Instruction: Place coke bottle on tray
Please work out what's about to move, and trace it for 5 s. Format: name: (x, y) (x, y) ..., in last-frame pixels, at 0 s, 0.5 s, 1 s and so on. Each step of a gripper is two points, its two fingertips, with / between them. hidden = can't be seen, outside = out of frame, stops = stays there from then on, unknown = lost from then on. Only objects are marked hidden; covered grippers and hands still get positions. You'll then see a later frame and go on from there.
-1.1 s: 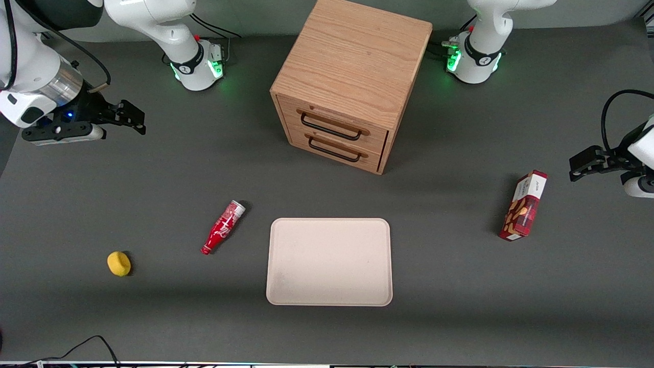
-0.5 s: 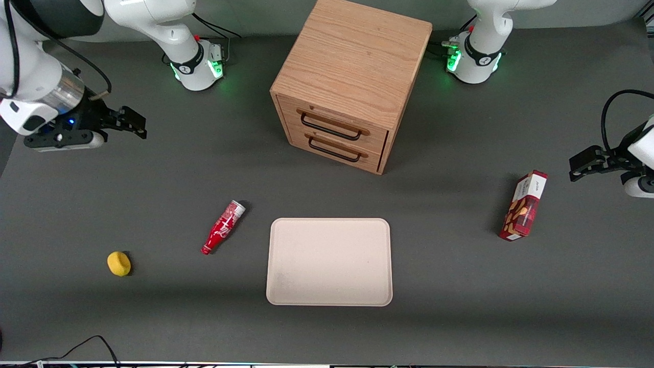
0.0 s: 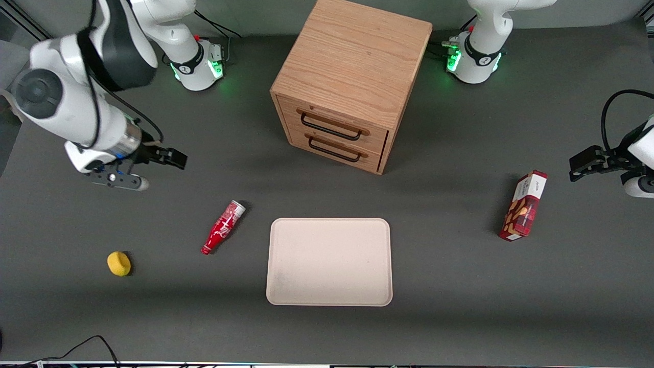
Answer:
red coke bottle: (224, 226) (224, 226) (224, 226) (224, 226) (223, 226) (214, 223) (182, 211) (155, 201) (213, 235) (257, 259) (270, 263)
gripper: (150, 161)/(182, 166) (190, 188)/(218, 197) (211, 203)/(232, 217) (219, 208)/(239, 222) (224, 214)/(236, 222) (223, 215)/(234, 222) (183, 189)/(198, 197) (149, 179)/(167, 186) (207, 214)/(225, 218) (255, 248)/(272, 250) (268, 252)/(284, 253)

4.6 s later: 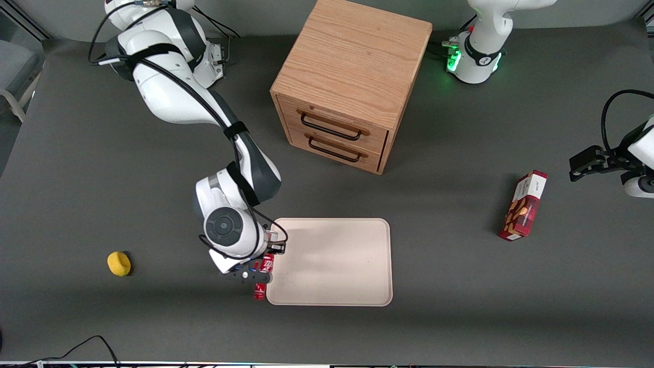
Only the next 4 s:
red coke bottle: (265, 263) (272, 264) (279, 265) (285, 265) stops
gripper: (259, 249)/(275, 251) (269, 252)/(285, 253) (268, 255)/(288, 256) (263, 256)/(292, 257) (263, 256)/(292, 257) (263, 256)/(291, 258) (254, 248)/(284, 250) (201, 216)/(234, 218) (140, 148)/(175, 146)

